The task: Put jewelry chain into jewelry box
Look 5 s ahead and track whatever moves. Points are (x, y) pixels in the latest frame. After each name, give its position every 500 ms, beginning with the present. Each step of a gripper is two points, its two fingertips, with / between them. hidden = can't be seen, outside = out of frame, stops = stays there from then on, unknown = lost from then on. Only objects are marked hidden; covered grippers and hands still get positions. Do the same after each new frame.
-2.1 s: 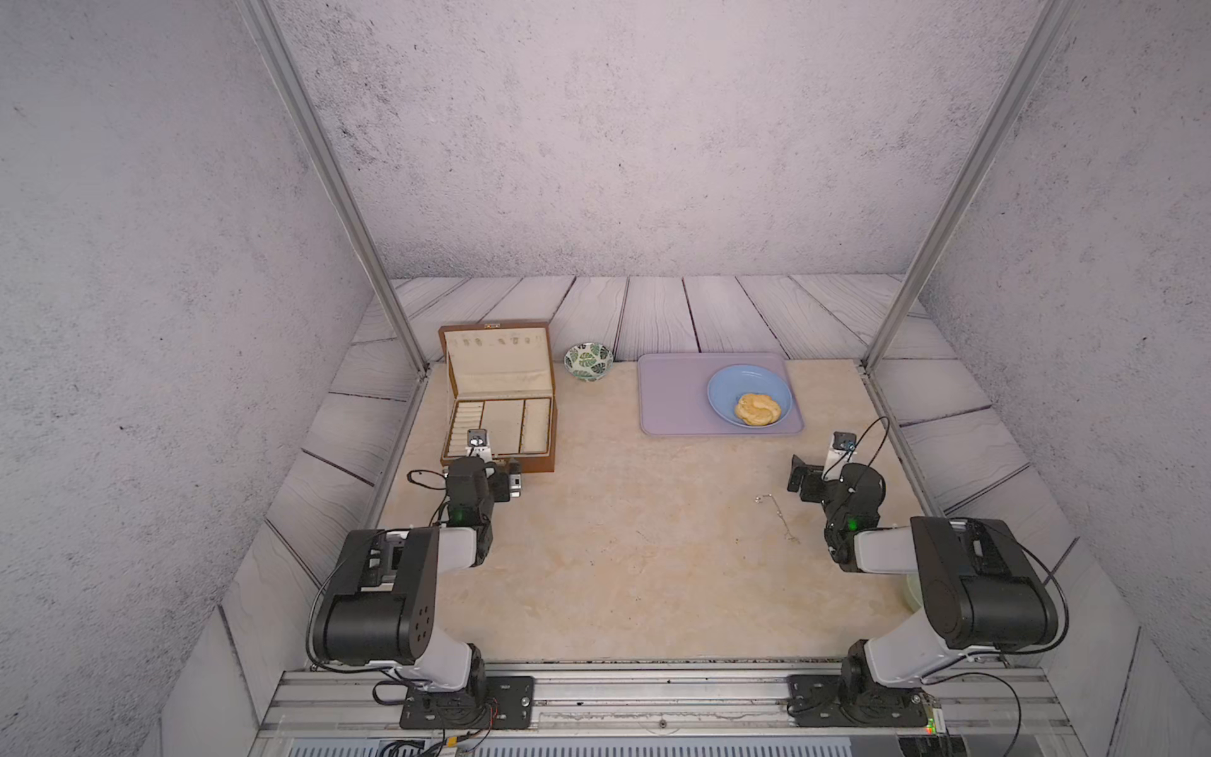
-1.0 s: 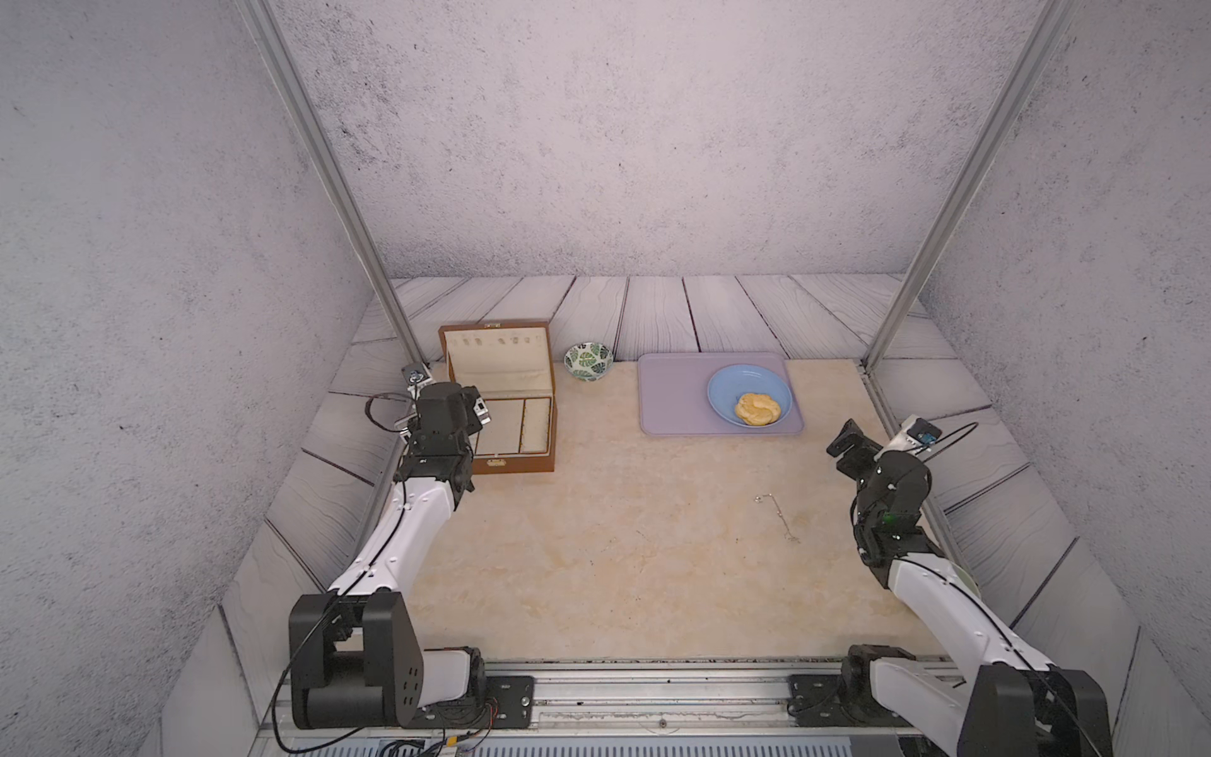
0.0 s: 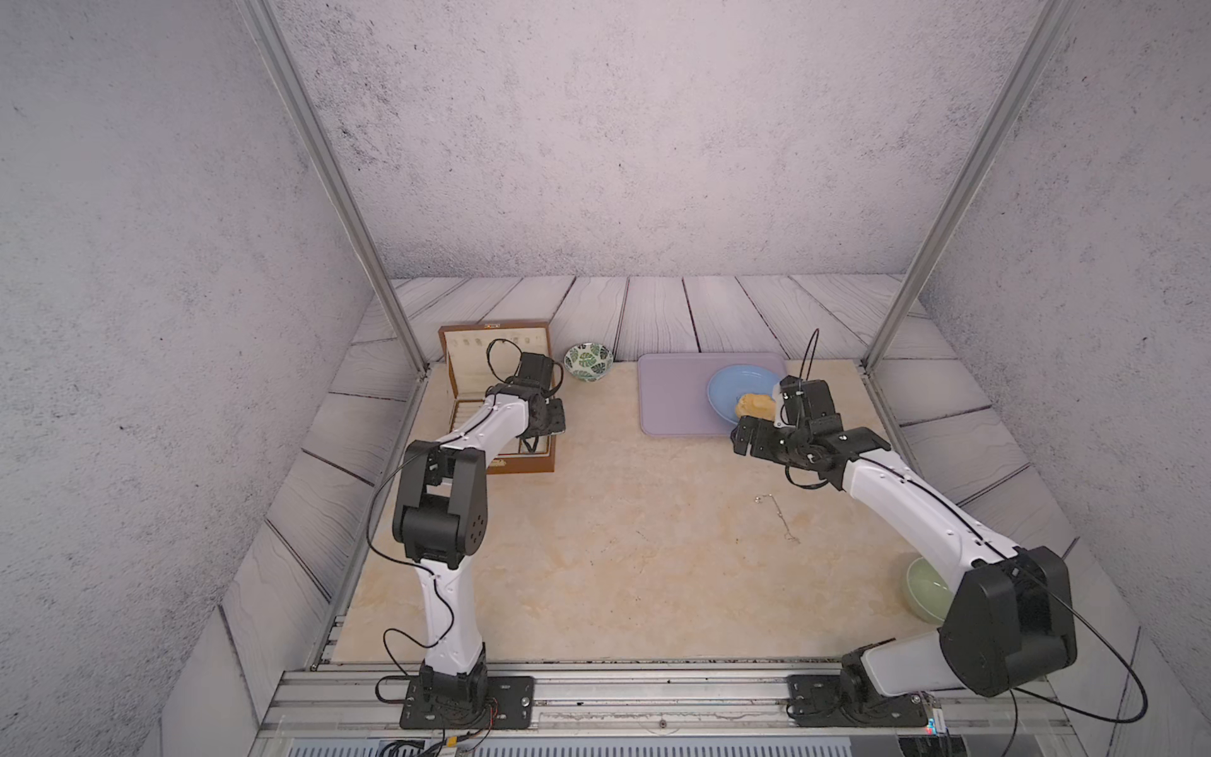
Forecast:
brown jewelry box: (500, 397) (500, 397) (516, 410) (578, 442) (608, 457) (612, 461) stops
robot's left gripper: (538, 427)/(559, 424) (550, 434)/(557, 433) (566, 446)/(571, 446) (642, 486)/(648, 486) (668, 496)/(674, 496) (663, 498)/(694, 495) (616, 432)/(665, 430) (566, 444)/(613, 442) stops
robot's right gripper: (735, 435)/(779, 446) (731, 443)/(776, 452) (740, 445)/(786, 455) (760, 476)/(808, 487) (768, 486)/(817, 499) (767, 488)/(816, 501) (767, 495)/(803, 504) (755, 489)/(774, 493) (754, 499)/(770, 504) (754, 496)/(761, 498) (758, 492)/(760, 492)

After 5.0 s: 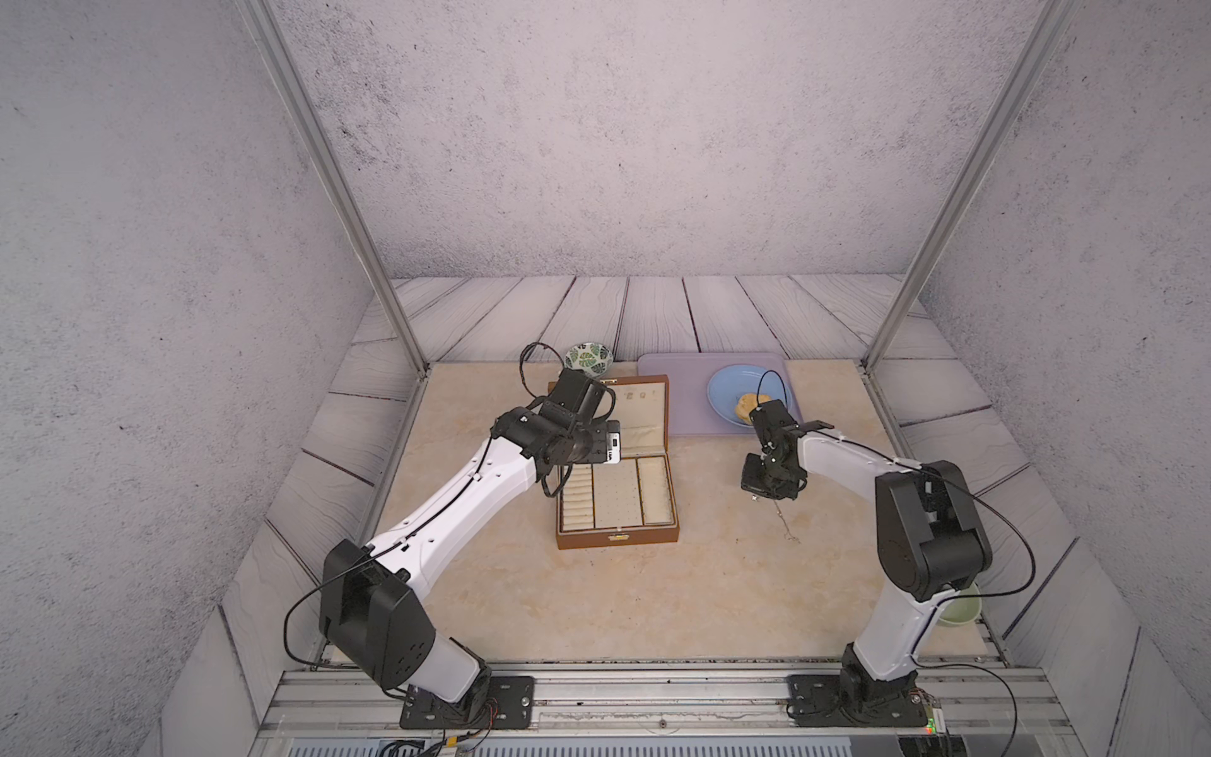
robot's left gripper: (567, 444)/(614, 442) (568, 445)/(614, 442) (568, 445)/(614, 443) (568, 445)/(614, 443) (577, 441)/(621, 440) (596, 435)/(638, 434) stops
robot's right gripper: (758, 492)/(760, 492) (754, 491)/(763, 494) (751, 498)/(758, 500) (753, 495)/(754, 496) (764, 465)/(765, 465) (761, 459)/(768, 460) (743, 488)/(750, 488) (742, 492)/(748, 493) stops

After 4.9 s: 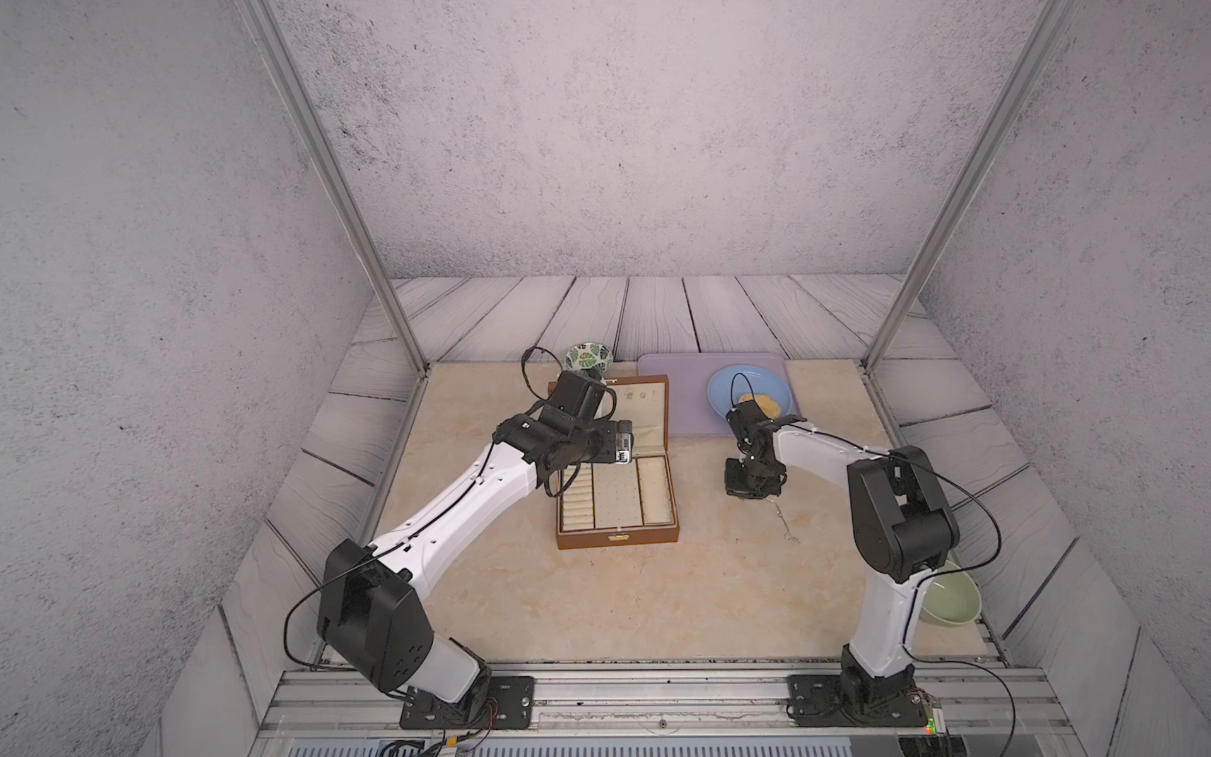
thin silver jewelry chain: (776, 513) (776, 513) (776, 513) (776, 513) (776, 513) (774, 509) (764, 492) (755, 474) (748, 440) (745, 380) (734, 382)
robot's left gripper: (589, 441)/(632, 441) (588, 441)/(632, 441) (588, 441)/(632, 440) (588, 441)/(632, 441) (586, 441)/(634, 441) (586, 441)/(635, 441) (586, 441)/(635, 441) (595, 438)/(641, 439) (647, 421)/(681, 430) (691, 399)/(719, 417) (710, 382)/(739, 406)
robot's right gripper: (741, 496)/(744, 497) (743, 496)/(744, 496) (747, 477)/(748, 477) (741, 492)/(748, 493) (739, 497)/(746, 498) (742, 498)/(743, 498) (747, 490)/(747, 491) (754, 470)/(754, 470) (761, 394)/(761, 394) (754, 346)/(754, 346) (737, 348)/(738, 348)

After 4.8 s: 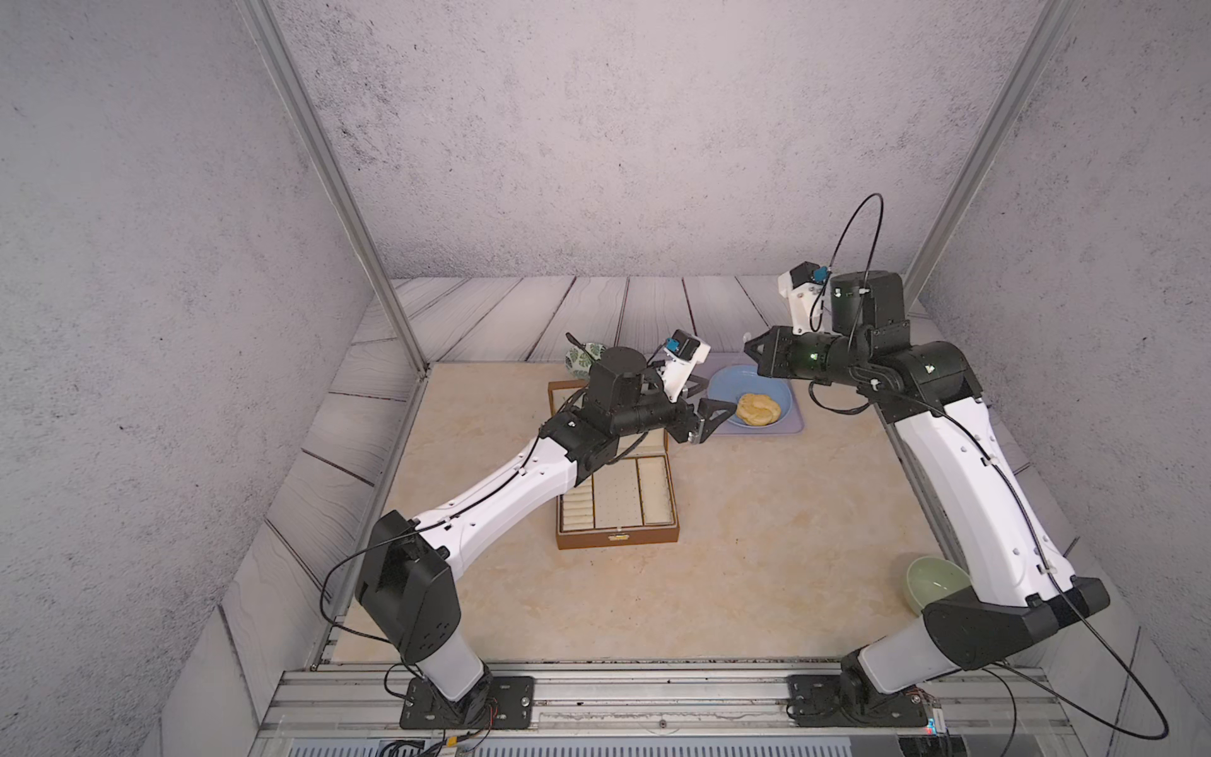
thin silver jewelry chain: (736, 382) (730, 382) (727, 384) (724, 389) (726, 390) (727, 390) (727, 390) (727, 390) (727, 390) (727, 390) (719, 414)
robot's left gripper: (709, 384)/(736, 408) (709, 372)/(737, 394) (711, 372)/(740, 394) (702, 363)/(732, 384) (698, 376)/(724, 394) (703, 373)/(721, 386) (707, 374)/(724, 386) (711, 376)/(722, 385) (715, 380)/(718, 382) (716, 382)/(717, 382) (707, 387)/(708, 387)

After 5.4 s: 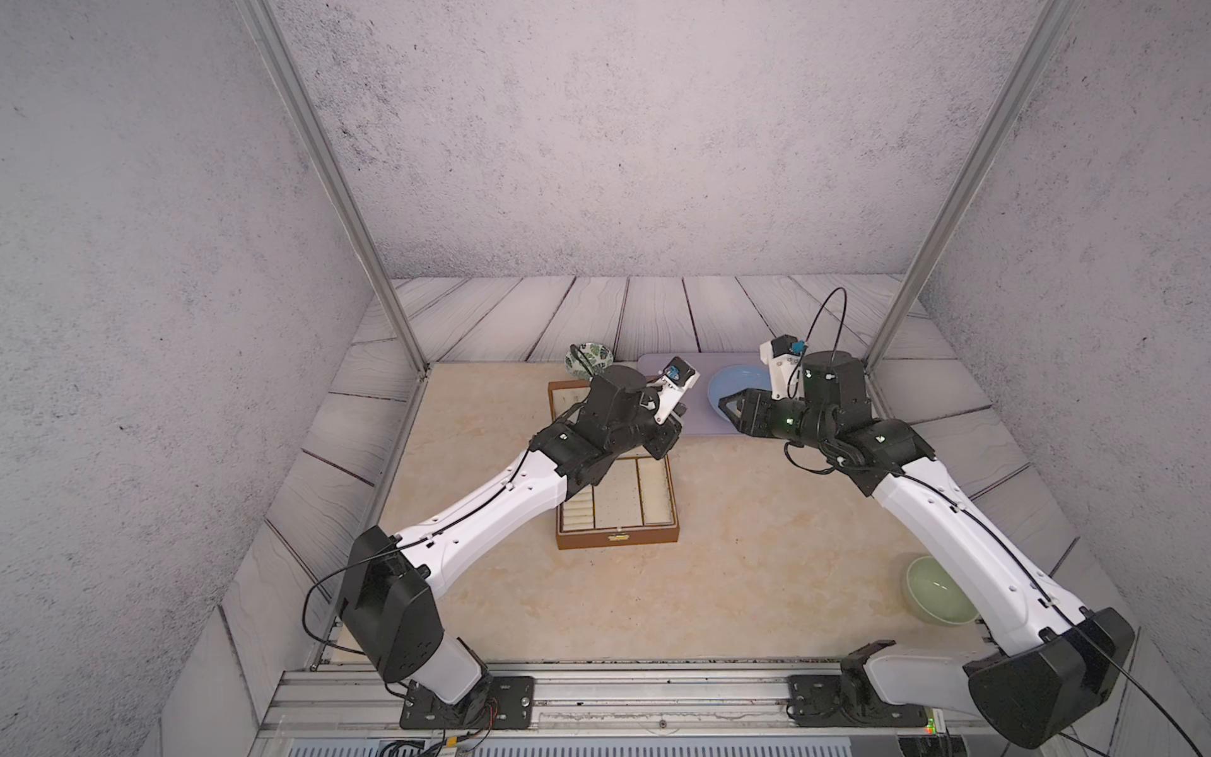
thin silver jewelry chain: (713, 433) (681, 446) (649, 458) (623, 424) (623, 422) (626, 420) (627, 420) (628, 420) (628, 421) (628, 422) (632, 434)
robot's left gripper: (683, 408)/(684, 409) (626, 441)/(627, 442) (576, 467)/(577, 468) (552, 479)/(553, 479) (549, 485)/(550, 485) (550, 486)/(551, 487) (551, 488)/(552, 488) (552, 487)/(553, 488) (553, 486)/(554, 487) (555, 487)/(556, 488) (566, 477)/(567, 477)
robot's right gripper: (720, 403)/(736, 405) (696, 429)/(712, 432) (651, 428)/(669, 434) (622, 397)/(639, 410) (628, 393)/(642, 405) (628, 390)/(640, 404) (632, 390)/(642, 404) (631, 390)/(640, 405) (630, 395)/(638, 408) (630, 397)/(638, 411) (639, 379)/(654, 391)

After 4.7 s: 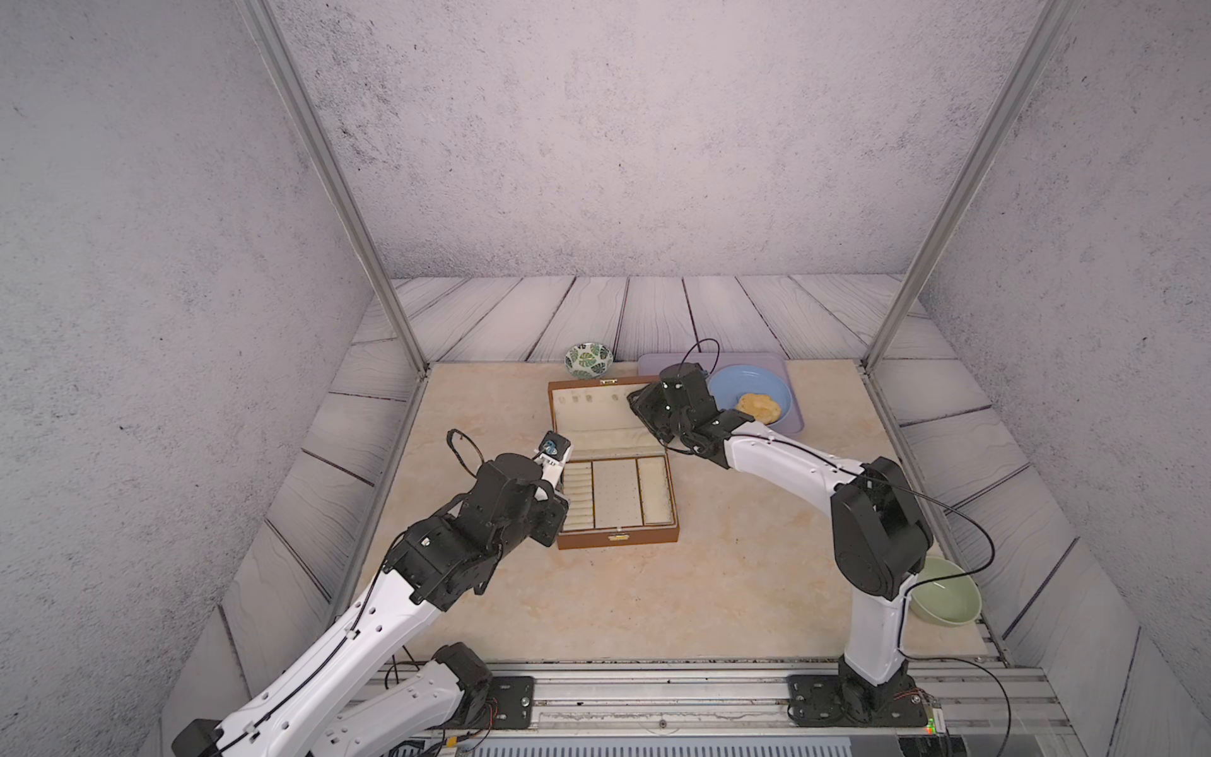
thin silver jewelry chain: (628, 422) (634, 442) (640, 462) (632, 475) (623, 479) (621, 478) (621, 476) (625, 470) (629, 465) (634, 463) (640, 462)
robot's left gripper: (557, 487)/(558, 488) (580, 463)/(581, 464) (610, 450)/(611, 451) (615, 448)/(615, 449) (615, 446)/(616, 447) (617, 445)/(618, 446) (618, 446)/(619, 447) (619, 446)/(620, 447) (623, 452)/(624, 453) (632, 445)/(640, 451) (639, 440)/(647, 446)
robot's right gripper: (630, 395)/(642, 409) (648, 377)/(663, 384) (642, 437)/(653, 433) (632, 455)/(636, 448) (619, 461)/(623, 455) (617, 458)/(620, 452) (613, 455)/(616, 450) (615, 451)/(615, 450) (629, 442)/(630, 442) (636, 442)/(637, 442) (641, 438)/(642, 437)

